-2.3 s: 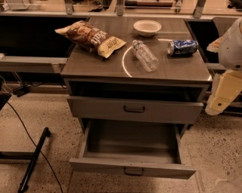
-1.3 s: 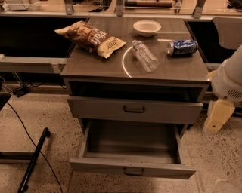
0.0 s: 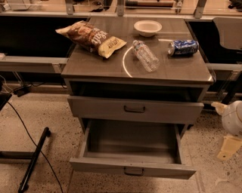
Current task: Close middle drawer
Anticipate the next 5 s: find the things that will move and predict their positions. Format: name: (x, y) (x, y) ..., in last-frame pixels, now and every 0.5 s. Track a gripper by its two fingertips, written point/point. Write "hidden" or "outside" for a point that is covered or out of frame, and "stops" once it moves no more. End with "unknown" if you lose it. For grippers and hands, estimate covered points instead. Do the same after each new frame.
robot gripper with yellow fingers: (212, 104)/(220, 159) (202, 117)/(215, 173) (192, 130)/(210, 188) (184, 138)/(205, 191) (179, 151)/(194, 188) (175, 167)/(180, 180) (169, 178)/(171, 184) (164, 185)/(166, 189) (162, 185)/(164, 189) (160, 185)/(161, 189) (159, 185)/(160, 188)

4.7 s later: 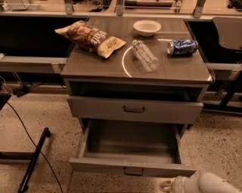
grey drawer with black handle: (133, 148) (133, 148) (133, 146) (133, 144) (133, 141) (133, 139) (133, 138) (133, 134) (133, 129) (133, 128) (133, 126)
robot gripper with yellow fingers: (160, 185)/(161, 188) (159, 184)/(160, 188) (156, 180)/(156, 183) (152, 173)/(152, 177) (147, 166)/(148, 170) (144, 164)/(145, 168) (141, 162)/(142, 165) (140, 157)/(140, 161) (140, 152)/(141, 156) (140, 148)/(141, 151) (140, 144)/(140, 148)

